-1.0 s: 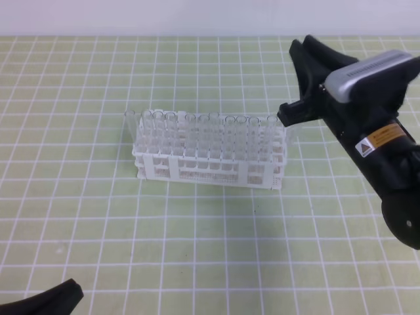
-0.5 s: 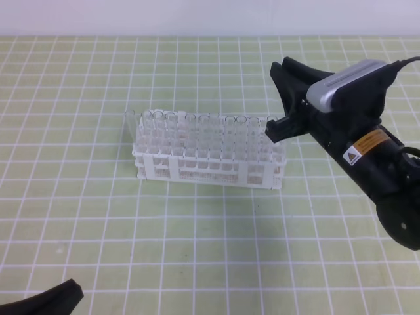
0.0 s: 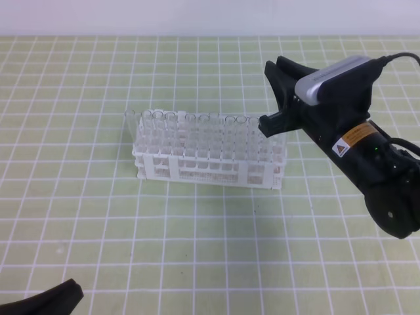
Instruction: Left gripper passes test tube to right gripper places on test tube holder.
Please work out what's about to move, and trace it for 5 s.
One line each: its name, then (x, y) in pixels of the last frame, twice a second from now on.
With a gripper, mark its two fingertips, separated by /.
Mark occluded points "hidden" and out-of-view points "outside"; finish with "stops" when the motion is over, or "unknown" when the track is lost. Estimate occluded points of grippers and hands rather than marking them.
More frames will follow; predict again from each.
clear glass test tube: (281, 131) (280, 136) (280, 141) (281, 141) stops
right gripper: (269, 64)/(281, 59) (267, 70)/(278, 65) (264, 77)/(276, 72) (266, 77)/(277, 72) (264, 80)/(290, 68) outside outside outside outside outside outside

